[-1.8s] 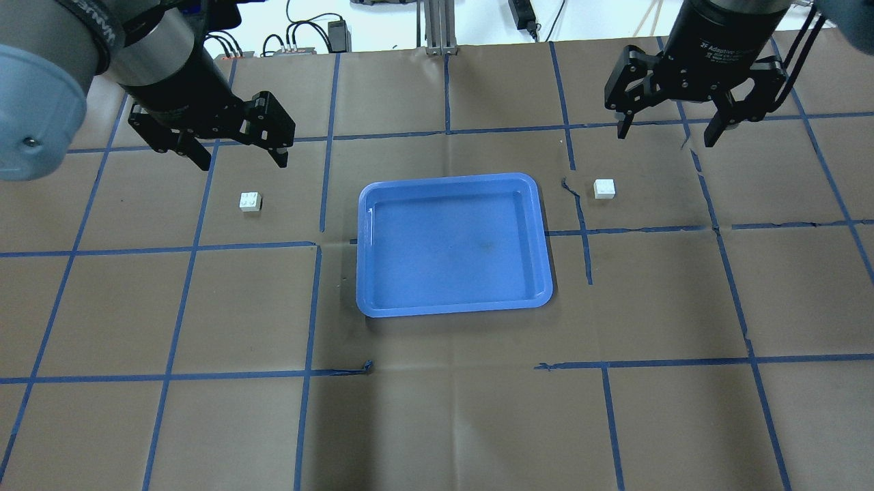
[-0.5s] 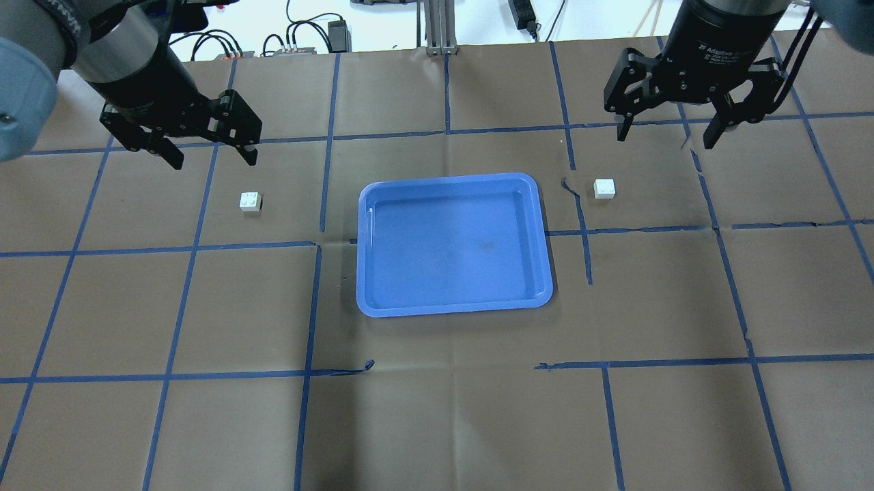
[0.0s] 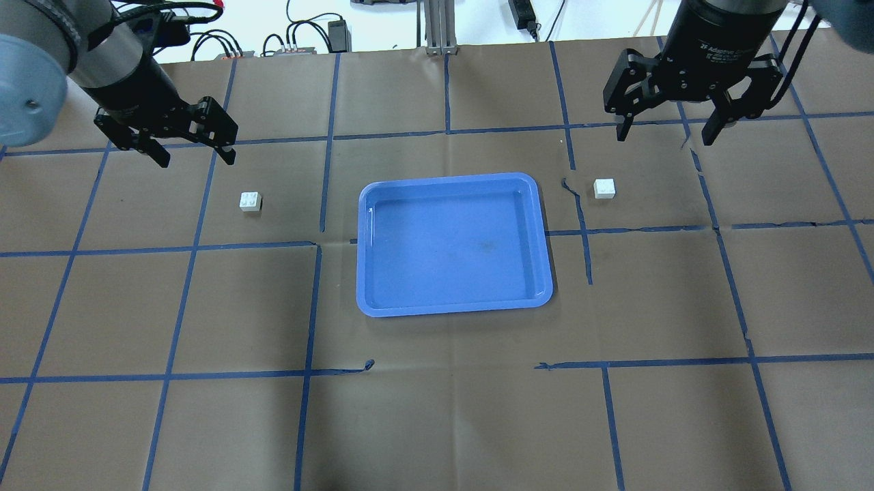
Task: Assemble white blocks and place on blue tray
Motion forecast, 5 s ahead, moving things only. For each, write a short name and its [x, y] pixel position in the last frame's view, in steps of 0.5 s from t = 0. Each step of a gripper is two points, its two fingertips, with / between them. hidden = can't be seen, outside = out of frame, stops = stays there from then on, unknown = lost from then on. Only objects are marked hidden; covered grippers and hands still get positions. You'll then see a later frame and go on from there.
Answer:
white block: [250, 202] [250, 202] [250, 202] [247, 201] [252, 195] [294, 185] [408, 209] [438, 235] [444, 244] [445, 253] [445, 256]
robot's left gripper: [189, 162]/[242, 160] [214, 189]/[257, 190] [221, 206]/[261, 206] [228, 204]/[258, 204] [235, 199]/[250, 199] [288, 186]/[304, 190] [390, 205]/[402, 217] [428, 227]/[433, 243] [438, 238]/[440, 254] [440, 246]/[442, 263] [438, 233]/[443, 270]
robot's right gripper: [626, 143]/[700, 135] [638, 153]/[687, 118] [665, 141]/[669, 91] [679, 134]/[661, 87] [658, 140]/[644, 96] [634, 182]/[628, 139] [620, 210]/[617, 168] [617, 211]/[614, 169] [616, 211]/[612, 170] [611, 207]/[608, 176] [606, 201]/[604, 177]

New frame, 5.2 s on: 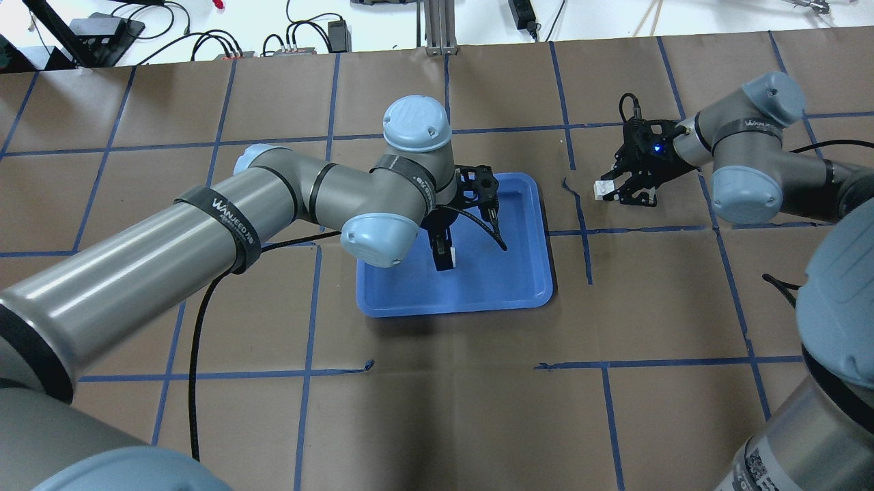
white block: [604, 188] [605, 185] [598, 175] [571, 170] [510, 197] [479, 228] [472, 243] [467, 250] stops
robot's left gripper: [438, 225]/[444, 262] [393, 174]/[409, 224] [296, 166]/[337, 209] [238, 155]/[306, 164] [229, 152]/[300, 150] stops
robot's right gripper: [606, 200]/[604, 178] [607, 190]/[606, 174] [606, 174]/[606, 158] [560, 177]/[560, 160] [494, 212]/[494, 194] [477, 240]/[478, 222] [471, 253]/[471, 235] [468, 257]/[468, 240] stops

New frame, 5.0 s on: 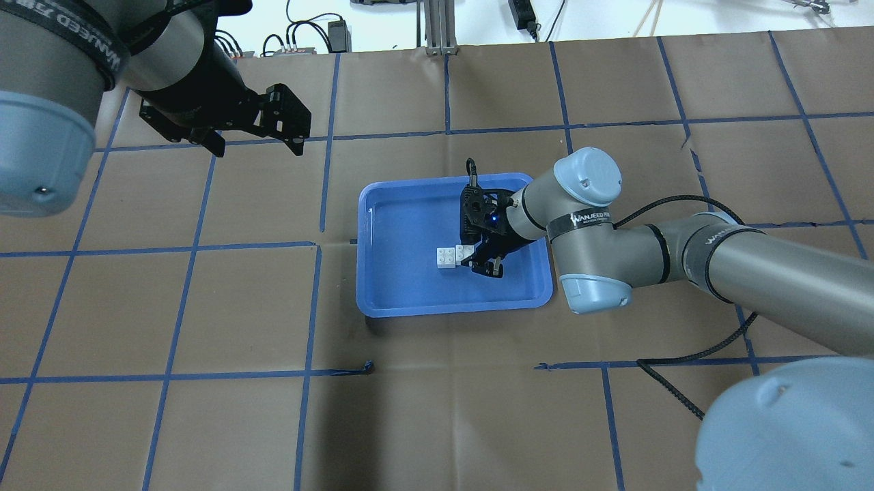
robot's right gripper: [465, 262]/[465, 245] [465, 262]/[465, 245] [465, 263]/[465, 246] [465, 263]/[465, 244] [465, 264]/[465, 240] [470, 254]/[472, 209] [485, 222]/[493, 178] [526, 180]/[552, 141] [594, 154]/[650, 129] [617, 136]/[696, 135] [616, 147]/[695, 152]

